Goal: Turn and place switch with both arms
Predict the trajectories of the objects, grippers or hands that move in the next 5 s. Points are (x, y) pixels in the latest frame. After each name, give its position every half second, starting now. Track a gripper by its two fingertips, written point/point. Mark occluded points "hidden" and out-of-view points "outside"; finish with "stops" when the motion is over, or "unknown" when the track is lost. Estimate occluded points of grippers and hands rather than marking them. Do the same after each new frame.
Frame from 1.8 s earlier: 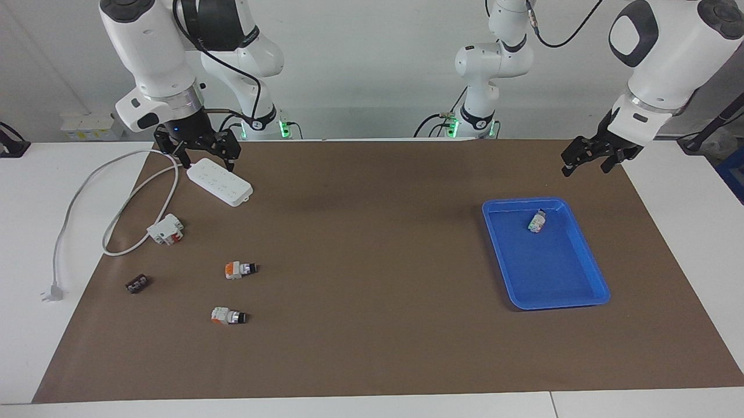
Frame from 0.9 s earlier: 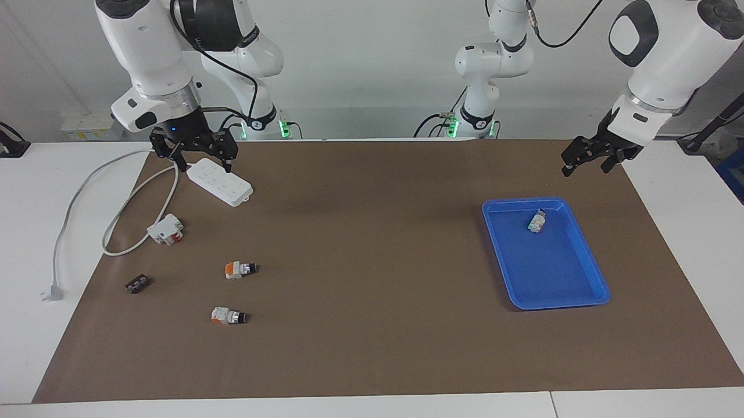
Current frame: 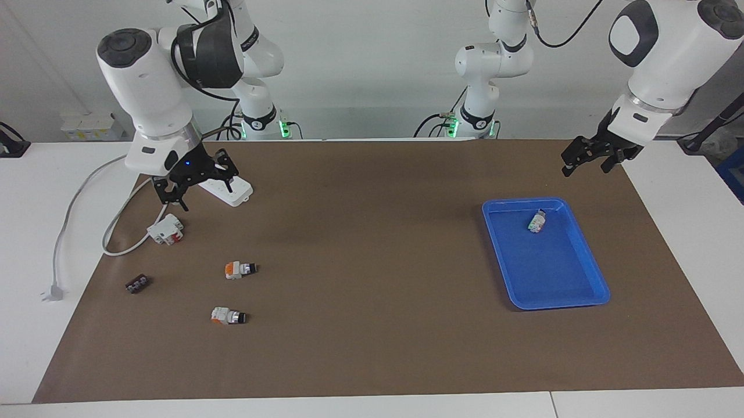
white and orange rotary switch with black knob: (241, 269) (241, 269) (241, 269) (241, 269) (241, 269) (241, 269) (241, 269) (241, 269) (246, 267) (259, 248) (274, 233)
robot's right gripper: (190, 227)/(226, 203) (200, 260)/(216, 227) (215, 278)/(219, 244) (224, 283)/(225, 252) (237, 283)/(235, 254) (238, 285)/(235, 258) (234, 283)/(234, 260) (233, 282)/(235, 261) (240, 278)/(241, 265) (254, 260)/(255, 247) (279, 236)/(279, 223)

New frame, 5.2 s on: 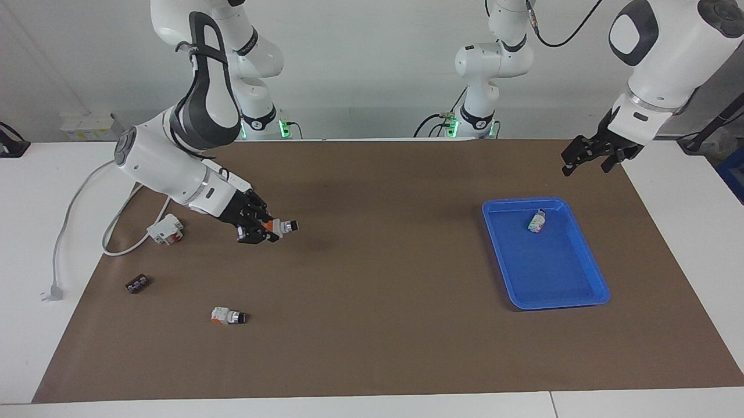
white and orange rotary switch with black knob: (280, 228) (335, 171) (365, 160) (370, 159) stops
robot's left gripper: (567, 172)/(604, 168) (536, 166)/(575, 166) (453, 161)/(480, 169) (408, 143)/(419, 152) (390, 153)/(394, 156) (384, 157)/(388, 159) stops
robot's right gripper: (288, 226)/(288, 213) (329, 184)/(328, 172) (360, 172)/(360, 161) stops

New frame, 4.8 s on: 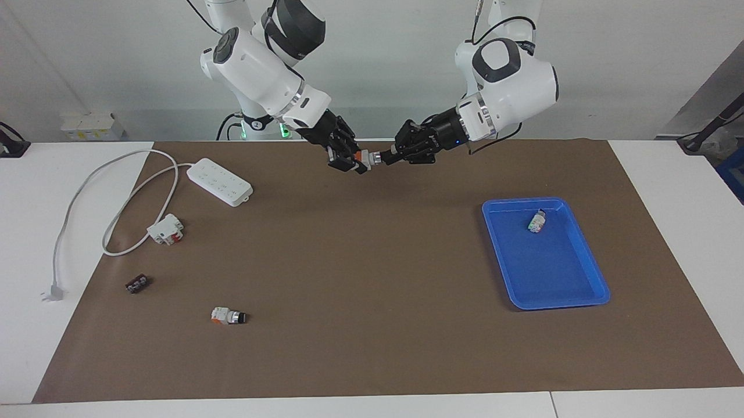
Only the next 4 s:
white and orange rotary switch with black knob: (371, 158) (371, 158) (372, 159) (373, 158) (375, 163) (392, 178) (406, 186) (541, 218) (563, 238)
robot's left gripper: (383, 159)/(385, 161) (382, 158)/(385, 161) (384, 156)/(386, 160) (385, 155)/(387, 159) (386, 155)/(388, 159) (394, 164)/(396, 168) (475, 197)/(479, 199) (571, 203)/(575, 203) (576, 210)/(589, 210)
robot's right gripper: (364, 171)/(364, 159) (364, 172)/(364, 160) (366, 171)/(366, 159) (367, 171)/(366, 159) (367, 171)/(367, 159) (358, 176)/(359, 150) (325, 194)/(329, 169) (286, 209)/(299, 183) (256, 205)/(287, 182)

